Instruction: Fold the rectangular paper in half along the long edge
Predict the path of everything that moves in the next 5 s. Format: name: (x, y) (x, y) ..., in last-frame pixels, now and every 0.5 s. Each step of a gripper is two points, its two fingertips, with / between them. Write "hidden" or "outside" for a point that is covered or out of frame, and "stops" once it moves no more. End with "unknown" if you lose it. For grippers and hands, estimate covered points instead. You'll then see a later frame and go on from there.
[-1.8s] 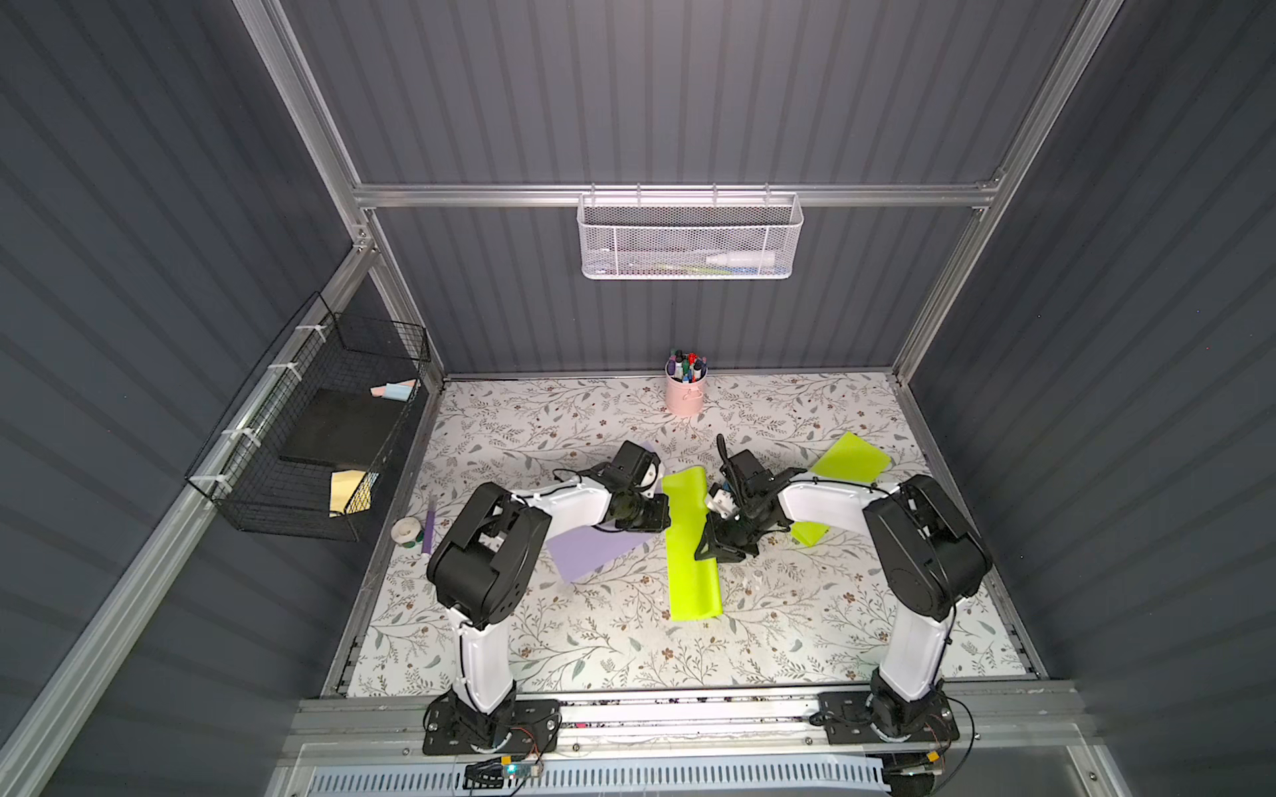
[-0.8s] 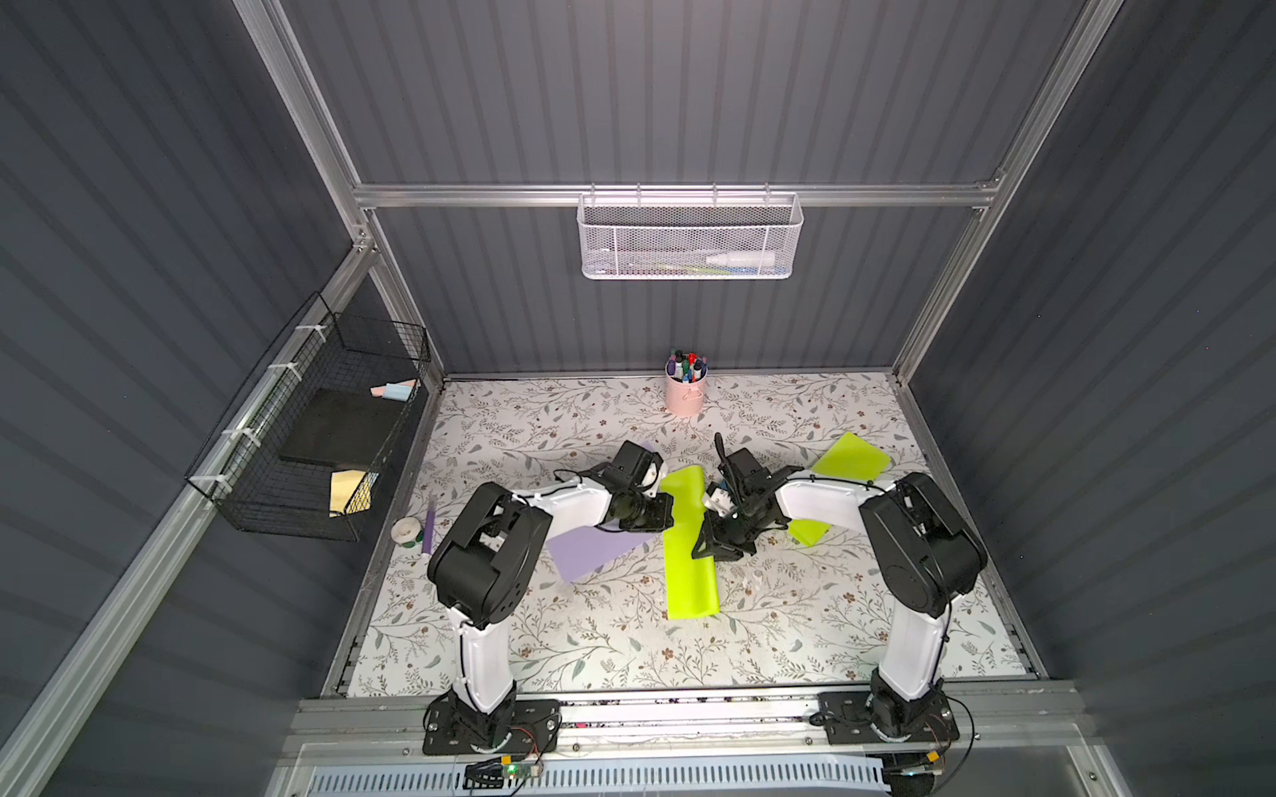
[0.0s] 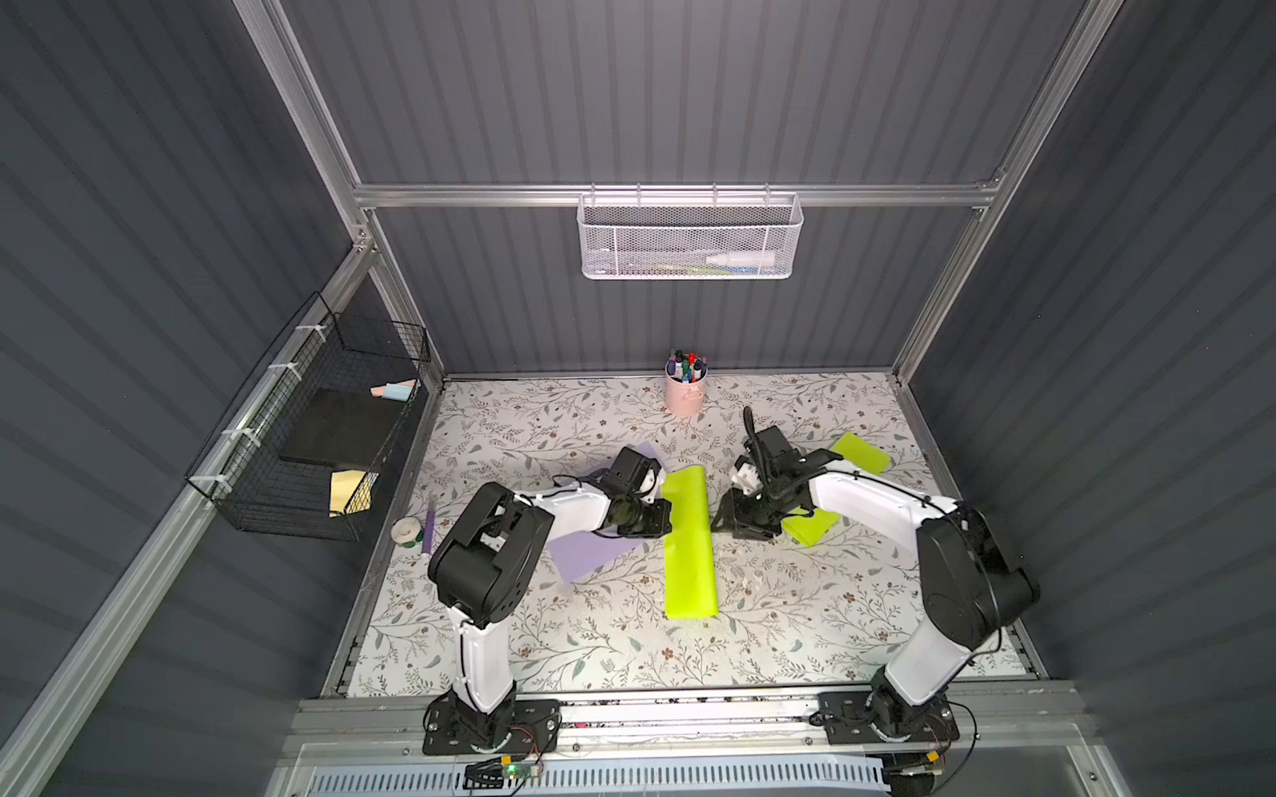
right gripper: (712, 526)/(720, 532) (695, 530)/(703, 535) (711, 535)/(718, 539) (717, 524)/(725, 528) (694, 521)/(702, 525) (704, 505)/(712, 509) (701, 511)/(709, 515) (707, 498)/(715, 502) (703, 490)/(711, 494) (715, 488)/(723, 492) (705, 481)/(713, 485)

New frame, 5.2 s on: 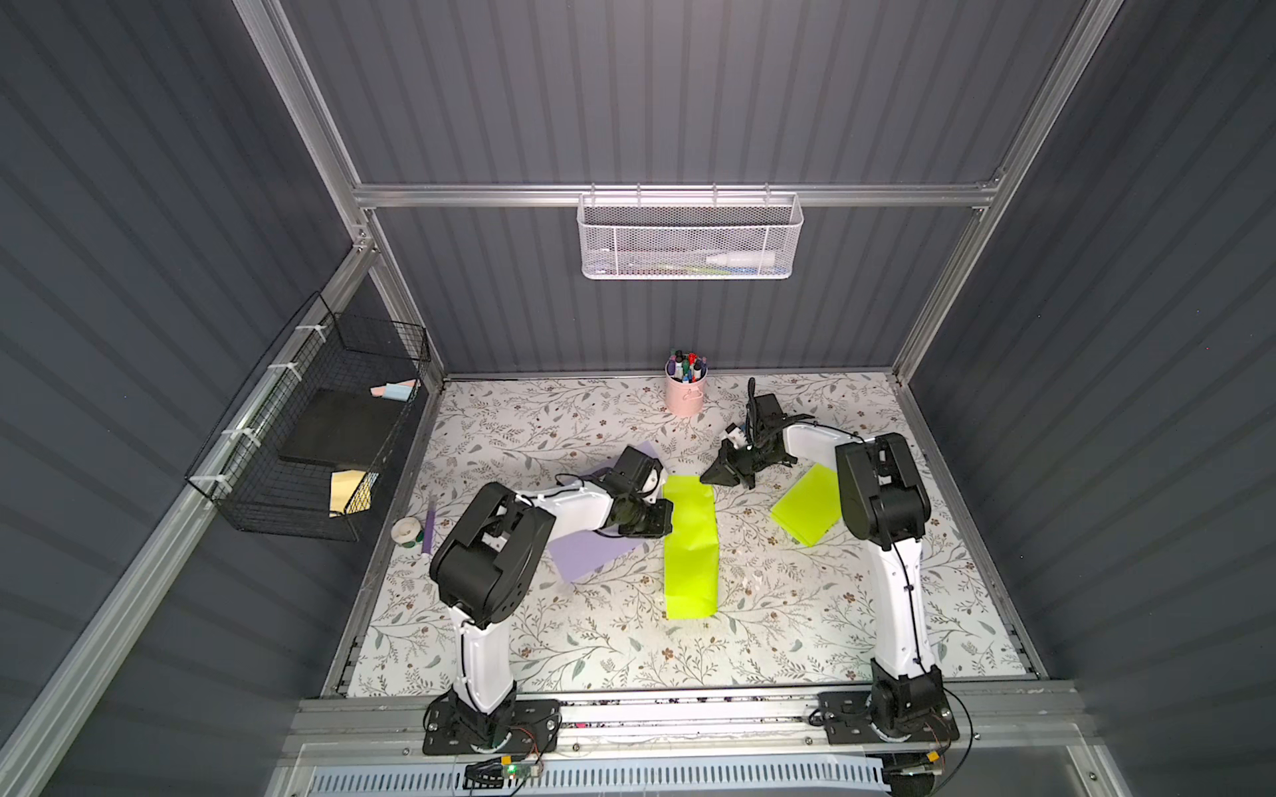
right gripper: (700, 478)/(708, 482) (715, 479)/(723, 483) (705, 487)/(713, 491) (704, 495)/(712, 499) (713, 499)/(721, 503) (702, 515)/(710, 519) (697, 525)/(705, 529) (698, 543)/(706, 547) (712, 569)/(720, 573) (706, 573)/(714, 577) (730, 597)/(738, 601)

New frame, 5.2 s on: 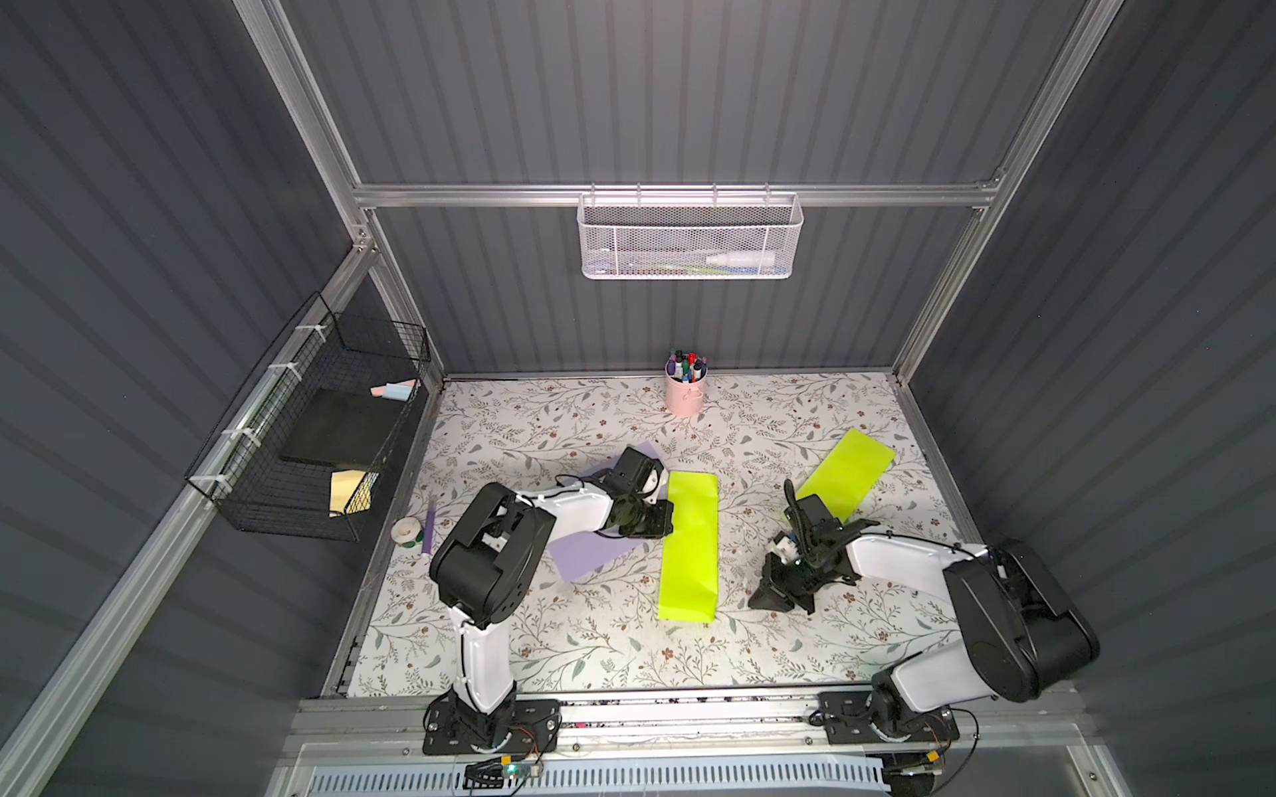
right gripper: (748, 604)/(756, 608) (713, 599)/(721, 603) (732, 602)/(740, 606) (721, 604)/(729, 608) (711, 599)/(719, 603) (715, 592)/(723, 596) (719, 585)/(727, 589) (733, 577)/(744, 584) (709, 562)/(722, 571) (703, 549)/(719, 557) (700, 527)/(720, 537)

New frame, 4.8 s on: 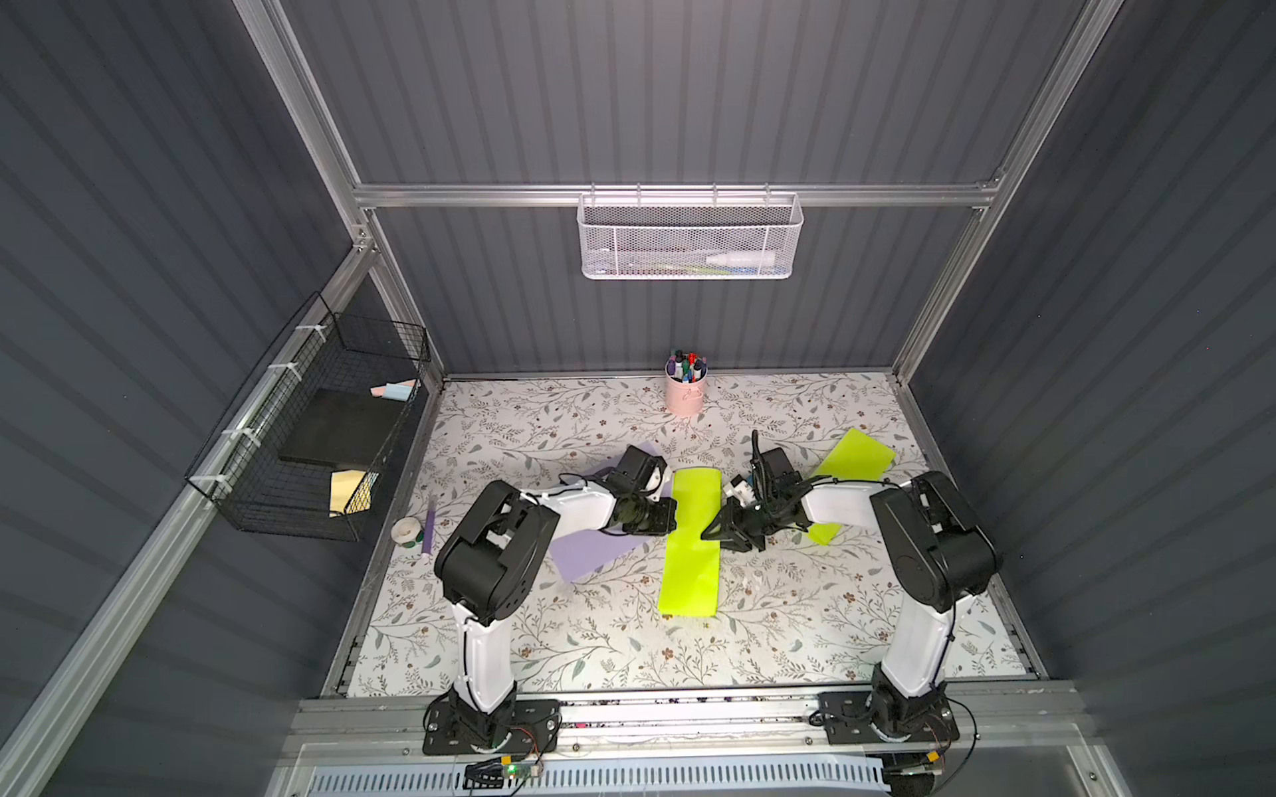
lime green paper: (692, 542) (696, 540) (702, 532) (696, 536) (693, 537) (697, 525) (776, 495) (823, 500) (823, 510) stops
left gripper: (676, 528)/(674, 520) (676, 528)/(674, 520) (674, 528)/(672, 520) (674, 528)/(672, 520) (676, 524)/(674, 513) (684, 502)/(684, 479) (674, 462)/(673, 432) (666, 461)/(664, 430) (644, 468)/(640, 438) (608, 472)/(600, 443) (572, 475)/(560, 449)
right gripper: (700, 536)/(720, 546) (700, 516)/(720, 526) (700, 504)/(712, 510) (704, 521)/(715, 527) (708, 531)/(718, 537) (711, 515)/(719, 519) (788, 491)/(796, 496) (836, 502)/(845, 513) (790, 514)/(800, 525) (712, 513)/(722, 520) (634, 512)/(644, 515)

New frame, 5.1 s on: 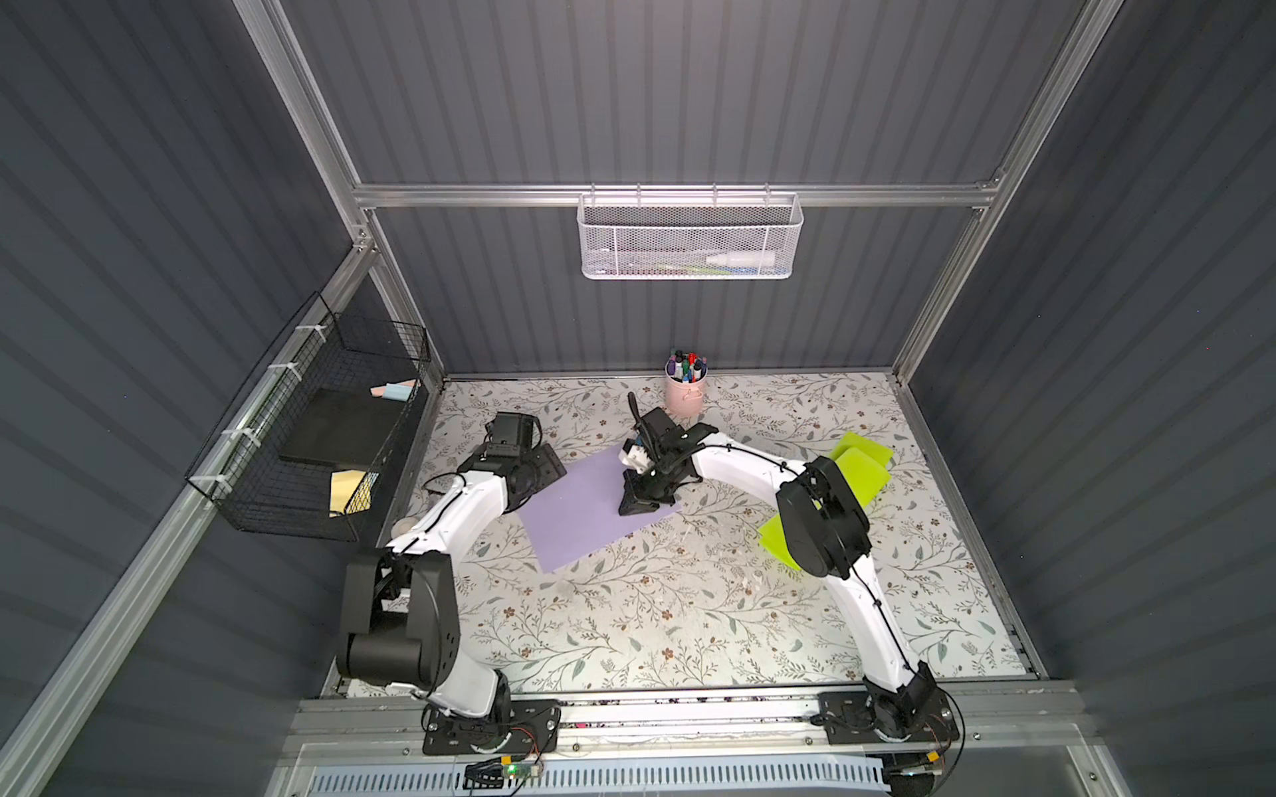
purple paper: (596, 510) (599, 506) (614, 504) (619, 507) (625, 525) (628, 532) (628, 532) (636, 532) stops
left gripper: (564, 476)/(552, 450) (565, 482)/(554, 459) (574, 494)/(567, 480) (588, 512)/(584, 500) (605, 545)/(601, 533) (606, 542)/(602, 529) (595, 515)/(591, 501) (598, 509)/(594, 495) (610, 516)/(606, 502) (620, 524)/(616, 512) (622, 524)/(618, 514)
right gripper: (618, 512)/(628, 514) (657, 521)/(667, 523) (692, 487)/(702, 490) (698, 474)/(708, 478) (701, 520)/(711, 524) (684, 550)/(694, 553) (656, 570)/(666, 571) (660, 573)/(670, 575) (688, 566)/(698, 570) (702, 552)/(722, 560) (672, 540)/(692, 548)

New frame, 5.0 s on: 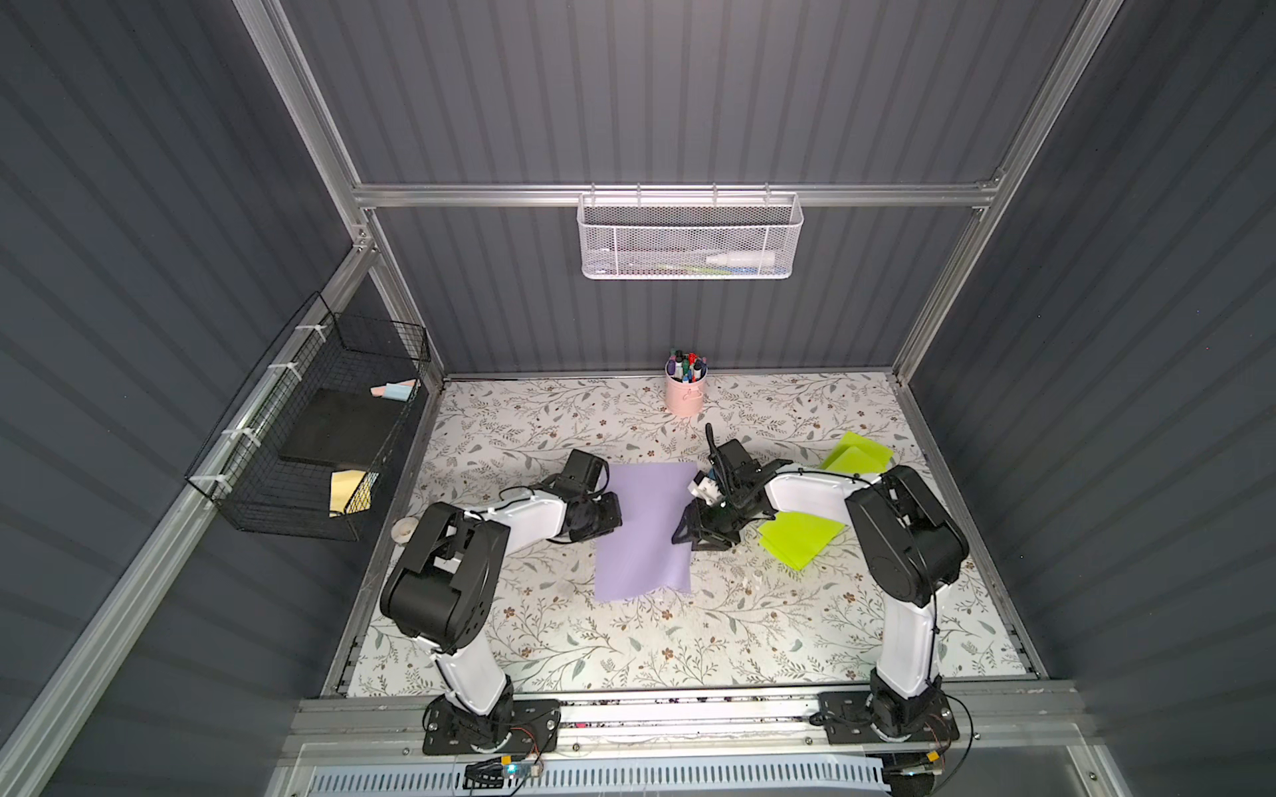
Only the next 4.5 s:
right gripper: (672, 540)/(692, 548) (660, 516)/(683, 526) (654, 495)/(675, 505) (649, 476)/(667, 486) (656, 472)/(672, 481) (683, 480)/(699, 487) (689, 484)/(705, 492) (662, 508)/(680, 516) (675, 514)/(693, 522) (678, 543)/(695, 551)

